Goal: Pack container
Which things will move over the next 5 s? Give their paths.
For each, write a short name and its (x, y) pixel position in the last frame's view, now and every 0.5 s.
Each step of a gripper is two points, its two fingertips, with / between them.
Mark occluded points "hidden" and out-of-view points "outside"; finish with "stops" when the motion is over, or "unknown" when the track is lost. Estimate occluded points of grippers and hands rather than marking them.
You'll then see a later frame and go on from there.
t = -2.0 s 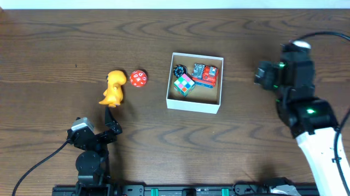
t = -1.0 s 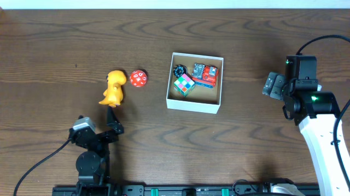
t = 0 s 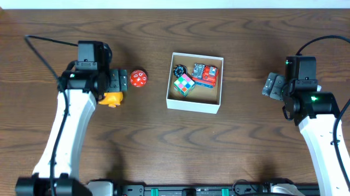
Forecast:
yellow toy dinosaur: (114, 89) (114, 89) (114, 89) (107, 80) (125, 68) (180, 74) (201, 80) (201, 84) (200, 90) stops
robot's left gripper: (93, 80)/(121, 80) (100, 84)/(126, 86) (101, 92)/(124, 94) (103, 98)/(104, 98) (124, 65)/(125, 66) (183, 84)/(184, 85) (195, 83)/(196, 84) (192, 80)/(199, 93) (191, 78)/(199, 95) (197, 67)/(206, 81) (197, 72)/(205, 85)

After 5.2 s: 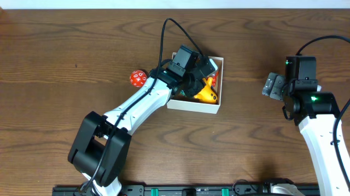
yellow toy dinosaur: (201, 90) (200, 91) (202, 79) (200, 76) (200, 84) (199, 93) (199, 98) (200, 101) stops
white cardboard box: (195, 83) (195, 83) (195, 83) (195, 83) (195, 83) (195, 83) (196, 85) (197, 88) stops
robot's left gripper: (197, 76)/(203, 85) (197, 85)/(197, 85) (201, 71)/(202, 71) (195, 67)/(196, 67) (195, 82)/(196, 82) (193, 89)/(193, 89) (190, 99)/(190, 99) (186, 101)/(194, 102) (186, 90)/(200, 92) (173, 81)/(188, 84) (127, 66)/(151, 65)

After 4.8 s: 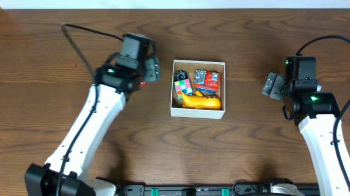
red many-sided die: (138, 78) (138, 78) (138, 79) (137, 79) hidden (172, 63) (184, 68) (186, 70) stops
robot's left gripper: (134, 67)/(155, 66) (129, 70)/(153, 70) (123, 78)/(145, 77) (135, 80)/(140, 80) (133, 62)/(139, 61) (170, 66)/(175, 68) (180, 69)/(185, 72) (182, 73)/(187, 75) (176, 67)/(191, 75) (176, 66)/(192, 74) (151, 54)/(169, 57)

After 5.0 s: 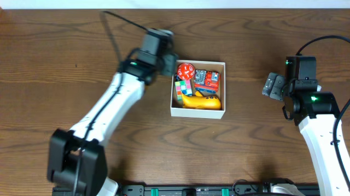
robot's left gripper: (155, 56)/(173, 59) (100, 58)/(126, 52) stops
robot's right gripper: (273, 81)/(304, 91) (273, 81)/(304, 91) (273, 81)/(304, 91) (273, 81)/(304, 91) (273, 81)/(304, 91) (273, 81)/(304, 91) (274, 81)/(304, 90) (291, 91)/(325, 103) (290, 128)/(324, 136) (272, 109)/(301, 115) (267, 105)/(295, 109)

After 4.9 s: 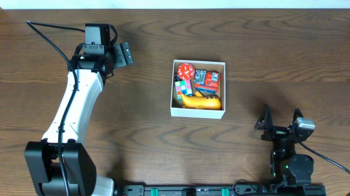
robot's left gripper: (99, 58)/(125, 52) (99, 58)/(125, 52) (99, 58)/(125, 52) (99, 58)/(125, 52) (99, 57)/(127, 51) (46, 72)/(88, 66) (50, 148)/(89, 144) (77, 117)/(108, 111) (85, 116)/(112, 109) (83, 117)/(112, 112) (83, 116)/(113, 112)

